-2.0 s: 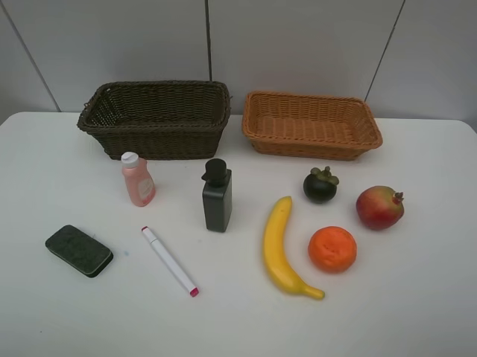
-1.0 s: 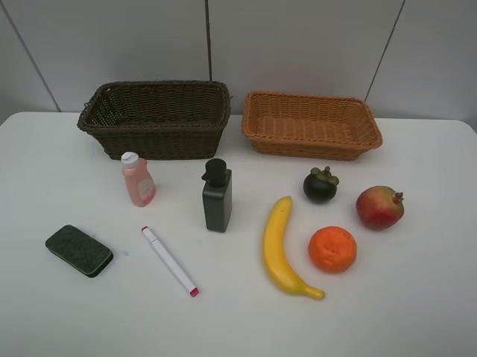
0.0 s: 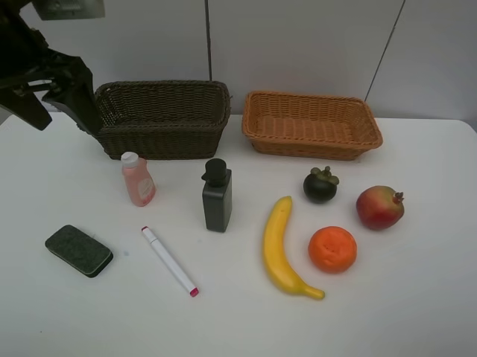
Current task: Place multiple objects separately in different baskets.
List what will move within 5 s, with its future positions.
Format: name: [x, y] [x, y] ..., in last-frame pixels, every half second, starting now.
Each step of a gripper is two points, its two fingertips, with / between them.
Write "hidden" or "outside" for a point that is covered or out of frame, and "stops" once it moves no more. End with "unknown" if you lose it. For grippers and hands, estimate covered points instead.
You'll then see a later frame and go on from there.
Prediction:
pink bottle with white cap: [138, 179] [138, 179] [138, 179] [138, 180] [138, 179] [148, 133] [163, 81] [169, 114] [167, 113] [167, 113] hidden
left gripper: [45, 128]/[98, 133] [103, 144]/[146, 150] [116, 158]/[156, 169] [121, 173]/[152, 182] [128, 183]/[147, 189] [138, 135]/[159, 140] [153, 81]/[177, 82] [148, 97]/[189, 96] [149, 95]/[194, 93] [161, 137]/[214, 137] [172, 172]/[228, 180]

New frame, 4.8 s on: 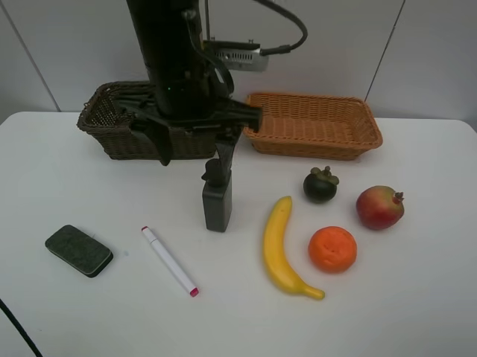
black pump bottle: [217, 196] [217, 196] [217, 196] [217, 197] [208, 102] [177, 86] [199, 102] [205, 106] stops
left gripper: [165, 165]/[224, 172] [185, 188]/[236, 198] [200, 195]/[244, 206] [205, 195]/[234, 202] [193, 97]/[224, 100] [164, 83]/[189, 82] [153, 88]/[192, 85] [137, 80]/[185, 70] [97, 185]/[160, 186] [109, 241]/[173, 239] [132, 263]/[187, 258]

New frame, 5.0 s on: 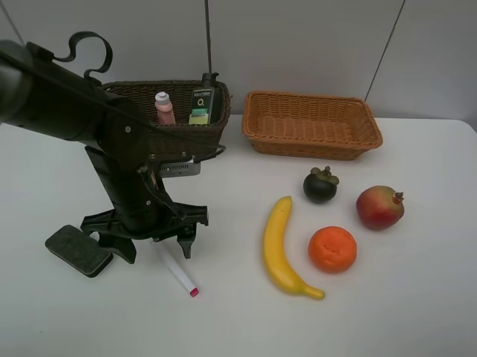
white marker with pink ends: [170, 262] [170, 262] [165, 267] [199, 209] [179, 97] [121, 85] [115, 112] [117, 116] stops
left gripper: [132, 263]/[187, 258] [139, 267]/[191, 263] [157, 265]/[175, 265] [194, 207]/[208, 207] [174, 85]/[188, 85] [113, 73]/[128, 72] [72, 79]/[117, 76] [56, 73]/[109, 66] [13, 138]/[80, 120] [17, 205]/[83, 171] [29, 248]/[89, 204]

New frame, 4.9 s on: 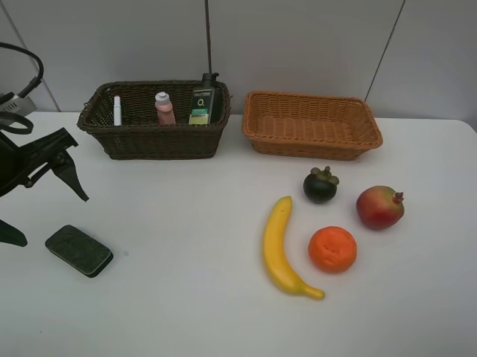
dark whiteboard eraser: [79, 251] [79, 251] [79, 251] [79, 251] [79, 251] [84, 244] [92, 129] [108, 79] [128, 93] [146, 121] [146, 121]
left gripper: [25, 245]/[86, 200] [42, 257]/[98, 216] [54, 266]/[106, 228] [61, 272]/[109, 235] [66, 272]/[107, 241] [75, 262]/[107, 238] [85, 147]/[114, 123] [101, 94]/[126, 73] [110, 95]/[138, 79] [97, 98]/[137, 83] [40, 93]/[96, 87]

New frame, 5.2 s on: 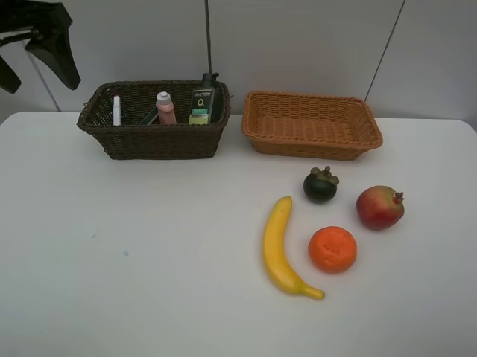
right gripper: outside outside outside outside outside outside outside [466, 190]/[476, 198] [415, 193]/[452, 199] [360, 199]/[416, 202] [354, 208]/[406, 206]

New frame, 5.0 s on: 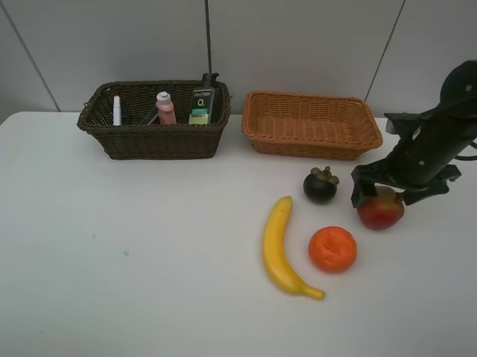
red pomegranate: [380, 208] [378, 208] [382, 209] [377, 135] [361, 112] [335, 123] [317, 123] hidden hidden [346, 124] [346, 124]
right gripper: [354, 207]/[407, 205] [349, 225]/[398, 221] [355, 227]/[399, 222] [349, 151]/[391, 150] [339, 116]/[379, 114] [333, 109]/[375, 107] [329, 115]/[377, 114] [304, 183]/[352, 173] [297, 198]/[342, 183] [294, 202]/[338, 184] [297, 205]/[332, 189]

